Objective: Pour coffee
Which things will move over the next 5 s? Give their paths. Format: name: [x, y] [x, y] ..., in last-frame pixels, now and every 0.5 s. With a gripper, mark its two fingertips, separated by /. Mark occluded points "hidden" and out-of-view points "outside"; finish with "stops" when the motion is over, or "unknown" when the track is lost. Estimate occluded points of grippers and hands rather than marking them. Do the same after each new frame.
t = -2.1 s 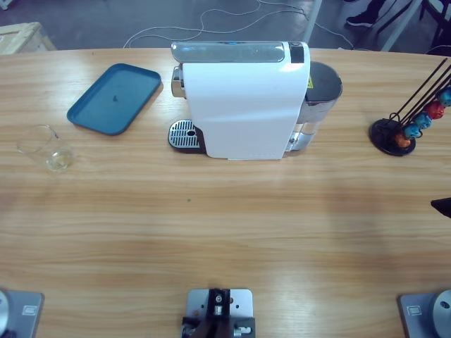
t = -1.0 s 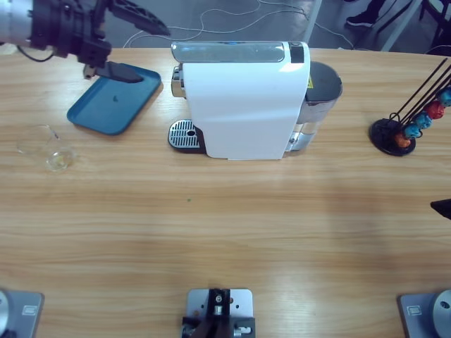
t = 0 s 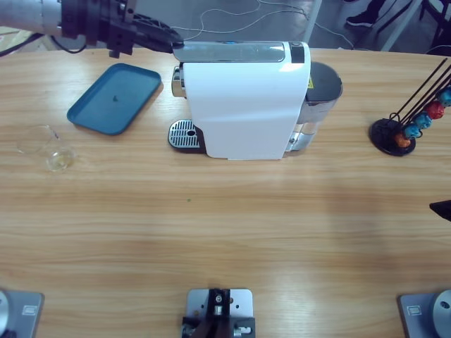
silver coffee machine lid: [229, 51] [283, 21] stops
left gripper: [177, 51]/[184, 44] outside [51, 84]/[84, 105] [47, 86]/[85, 110] [43, 89]/[85, 115] [39, 93]/[79, 121] [32, 99]/[72, 127] [32, 103]/[71, 130] [32, 107]/[71, 133] [25, 105]/[63, 131] [1, 129]/[28, 173]
right gripper: [429, 206]/[450, 161] [438, 187]/[450, 144] outside outside outside outside outside outside outside outside [163, 18]/[159, 7]

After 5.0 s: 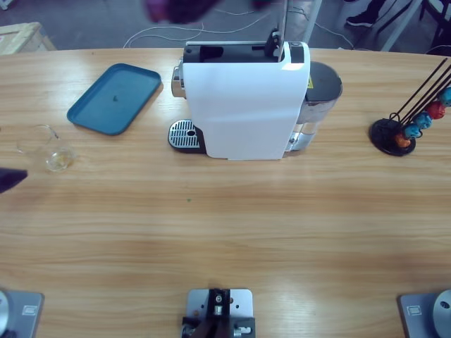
silver coffee machine lid: [283, 21] [283, 21] [283, 21] [283, 21] [283, 21] [278, 21] [268, 20] [258, 20] [240, 26] [225, 40] [225, 46]
magenta coffee capsule: [158, 8] [190, 24] [199, 36] [203, 46] hidden hidden hidden hidden hidden hidden hidden
left gripper: [1, 129]/[28, 173] [7, 142]/[36, 190] [8, 145]/[38, 193] [8, 144]/[38, 192] [9, 140]/[39, 189] [8, 134]/[37, 182] [5, 127]/[32, 174] [1, 120]/[27, 166] [0, 116]/[27, 162] [3, 108]/[32, 155] [9, 117]/[40, 159]
right gripper: [163, 18]/[159, 7] [193, 35]/[191, 23] [202, 48]/[200, 36] [203, 59]/[203, 47] [224, 65]/[231, 40] [255, 71]/[271, 27] outside outside [211, 15]/[204, 6] [184, 36]/[182, 26] [184, 43]/[181, 33]

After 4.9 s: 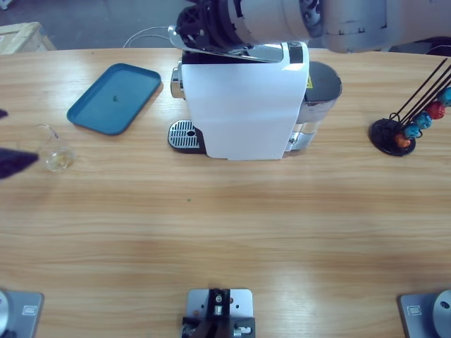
clear glass cup: [47, 149] [47, 149] [47, 149] [47, 149] [46, 149] [39, 150] [32, 150] [36, 149] [39, 149] [73, 142] [130, 99]
left gripper: [8, 113]/[39, 156] [11, 133]/[44, 171] outside [27, 141]/[37, 144] [52, 139]/[65, 140] [42, 135]/[54, 134] [28, 130]/[38, 127] [38, 134]/[48, 133] [47, 138]/[57, 139] [81, 133]/[93, 140] [136, 79]/[149, 112]
right gripper: [183, 40]/[180, 30] [186, 54]/[185, 44] [236, 66]/[251, 37] [322, 111]/[377, 88] [360, 149]/[413, 121] [352, 158]/[404, 133] [343, 153]/[395, 130] [336, 156]/[387, 133] [328, 159]/[378, 137] [340, 163]/[391, 136] outside

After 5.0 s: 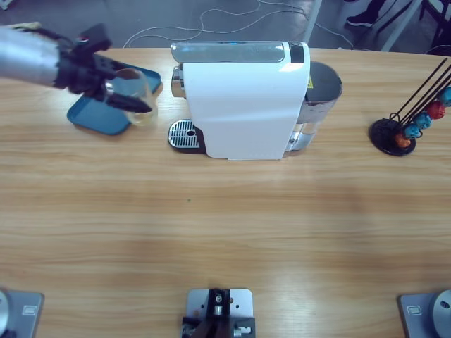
clear glass cup: [134, 96] [173, 118] [176, 121] stops
left gripper: [140, 75]/[152, 110] [181, 98]/[188, 132] [181, 101]/[189, 137] [134, 107]/[148, 143] [87, 86]/[114, 120] [87, 93]/[115, 126] [87, 93]/[115, 126] stops
right gripper: outside outside outside outside outside [300, 17]/[300, 13] [294, 34]/[294, 29] [297, 35]/[297, 31] [296, 42]/[297, 37] [294, 39]/[294, 34] [289, 24]/[289, 19]

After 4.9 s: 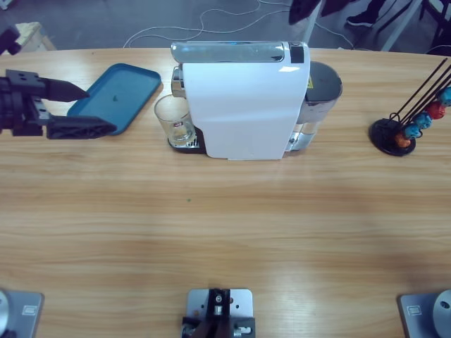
left gripper: [90, 96]/[118, 128] [89, 94]/[116, 127] [87, 99]/[114, 134] [74, 101]/[100, 141] [67, 105]/[93, 148] [70, 111]/[95, 154] [71, 112]/[96, 156] [70, 111]/[96, 154] [70, 111]/[96, 154] [72, 110]/[96, 154] [90, 92]/[112, 134]
right gripper: [290, 25]/[290, 20] [287, 21]/[287, 16] outside [422, 125]/[450, 84] [421, 135]/[450, 94] [420, 127]/[450, 87] [420, 124]/[450, 84] [418, 128]/[450, 87] [417, 136]/[450, 94] [415, 143]/[450, 99] [412, 158]/[446, 112]

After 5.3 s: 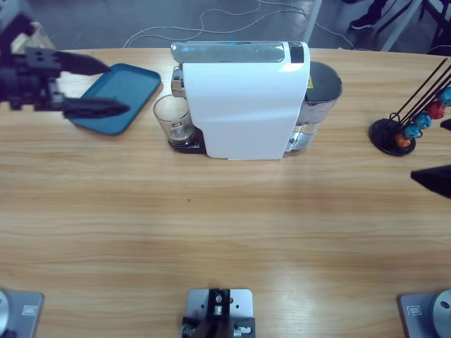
clear glass cup: [175, 121] [175, 121] [175, 121] [175, 121] [175, 121] [171, 117] [148, 99] [131, 90] [113, 82] [110, 80] [110, 80]
left gripper: [111, 69]/[130, 108] [147, 73]/[161, 112] [163, 84]/[176, 119] [168, 93]/[181, 125] [171, 95]/[183, 126] [167, 95]/[178, 120] [144, 79]/[157, 101] [130, 79]/[142, 92] [116, 78]/[127, 83] outside outside
right gripper: [410, 174]/[440, 125] [394, 203]/[421, 151] [378, 208]/[406, 160] [372, 212]/[400, 165] [372, 212]/[400, 165] [378, 215]/[405, 166] [403, 226]/[427, 172] [408, 229]/[431, 174] [413, 231]/[434, 176] outside outside

